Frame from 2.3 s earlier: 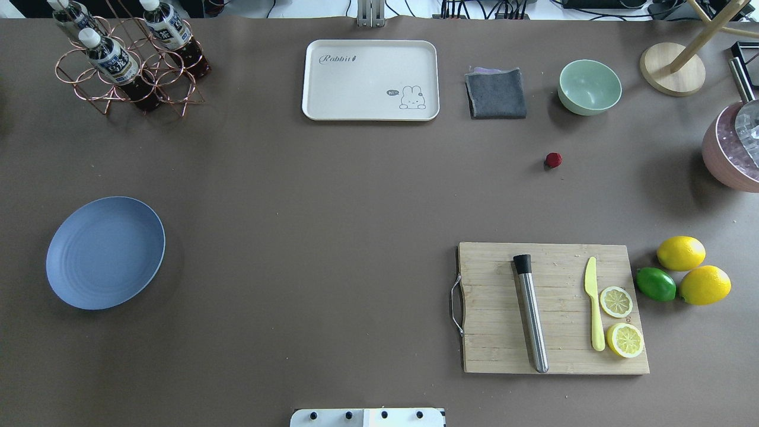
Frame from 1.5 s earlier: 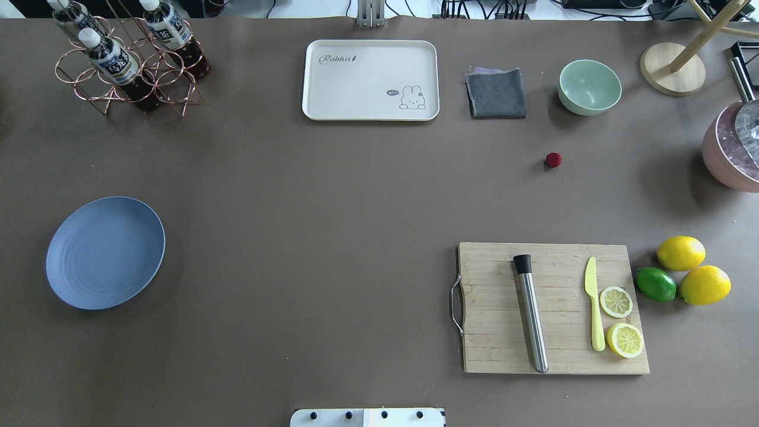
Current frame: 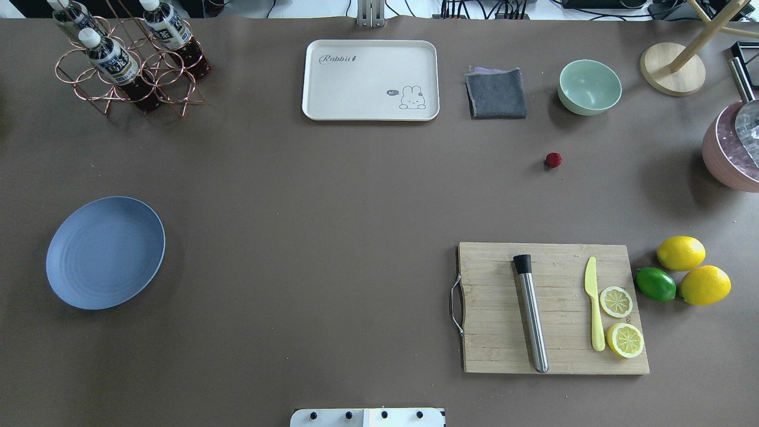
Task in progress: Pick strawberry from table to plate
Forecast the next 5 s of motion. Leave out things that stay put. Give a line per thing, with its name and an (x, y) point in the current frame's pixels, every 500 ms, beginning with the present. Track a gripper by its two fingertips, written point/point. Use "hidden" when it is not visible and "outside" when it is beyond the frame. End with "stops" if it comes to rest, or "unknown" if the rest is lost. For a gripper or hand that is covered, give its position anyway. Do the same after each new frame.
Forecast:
blue plate: (106, 253) (106, 253) (106, 253) (106, 253) (106, 253) (110, 253) (117, 255) (182, 237) (277, 223) (330, 243) (363, 258)
robot's left gripper: outside outside (3, 206)/(41, 210) (43, 208)/(76, 212) (61, 224)/(88, 229) (66, 237)/(76, 240) (74, 241)/(76, 241) (127, 228)/(129, 228) (222, 223)/(223, 223) (287, 250)/(289, 249) (309, 262)/(311, 261)
robot's right gripper: outside outside outside outside outside outside outside (757, 156)/outside (656, 154)/(698, 150) (575, 152)/(615, 150) (538, 153)/(577, 150)

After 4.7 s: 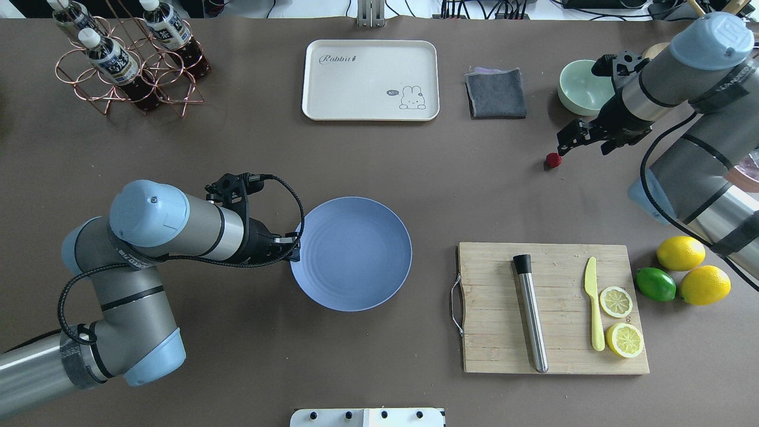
blue plate: (351, 254) (369, 260) stops
red strawberry: (553, 160) (553, 160) (552, 160) (549, 160) (539, 150) (479, 174) (397, 238) (388, 247) (378, 257) (370, 266) (370, 266)
robot's left gripper: (299, 258)/(301, 258) (314, 263)/(316, 262) (313, 263)/(315, 263) (310, 263)/(317, 262) (289, 256)/(321, 248) (213, 215)/(250, 209) (121, 185)/(158, 185) (100, 183)/(137, 184) (99, 183)/(136, 183) (95, 180)/(132, 180) (58, 174)/(95, 174)
robot's right gripper: (550, 154)/(591, 152) (535, 151)/(573, 149) (533, 157)/(567, 155) (539, 161)/(556, 160) (531, 151)/(545, 151) (470, 173)/(485, 175) (389, 236)/(405, 238) (365, 258)/(380, 260) (362, 266)/(378, 268) (374, 227)/(419, 233) (517, 157)/(563, 156)

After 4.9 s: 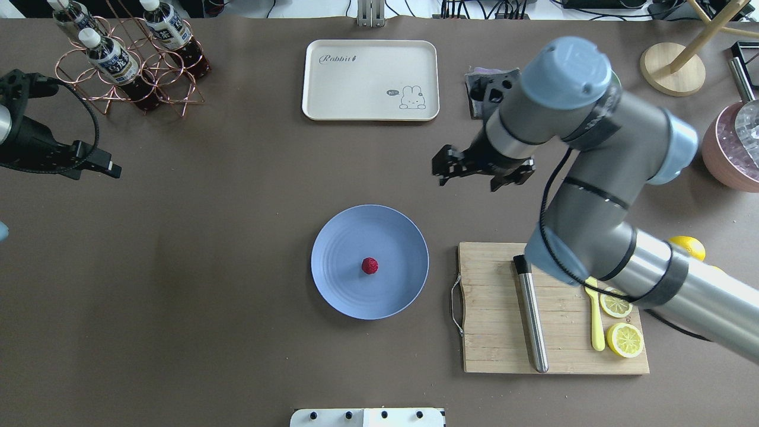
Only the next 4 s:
robot's left gripper: (72, 175)/(110, 174) (2, 160)/(42, 163) outside outside outside outside stops
robot's right gripper: (471, 172)/(518, 174) (638, 130)/(682, 121) outside outside outside outside stops

